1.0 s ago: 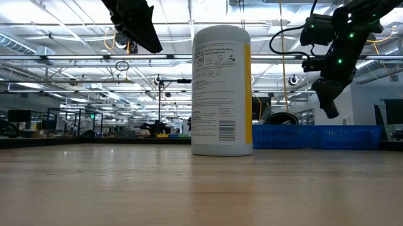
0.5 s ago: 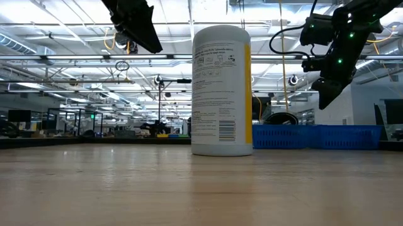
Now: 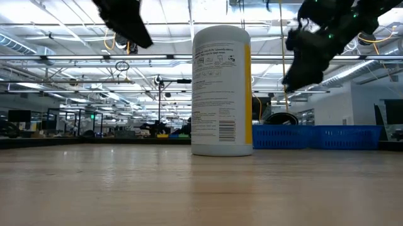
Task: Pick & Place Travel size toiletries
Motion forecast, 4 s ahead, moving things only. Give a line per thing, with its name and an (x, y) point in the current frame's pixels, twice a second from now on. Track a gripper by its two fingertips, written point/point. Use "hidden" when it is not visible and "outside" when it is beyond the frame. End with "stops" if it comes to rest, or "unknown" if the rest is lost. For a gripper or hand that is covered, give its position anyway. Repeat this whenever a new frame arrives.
robot's left gripper: (151, 48)/(155, 47) (128, 48)/(128, 41) (110, 56)/(109, 49) (103, 62)/(103, 56) stops
robot's right gripper: (286, 85)/(289, 93) (291, 53)/(286, 63) (323, 41)/(314, 47) (344, 23)/(330, 29) (344, 54)/(331, 67) (351, 51)/(337, 66) stops

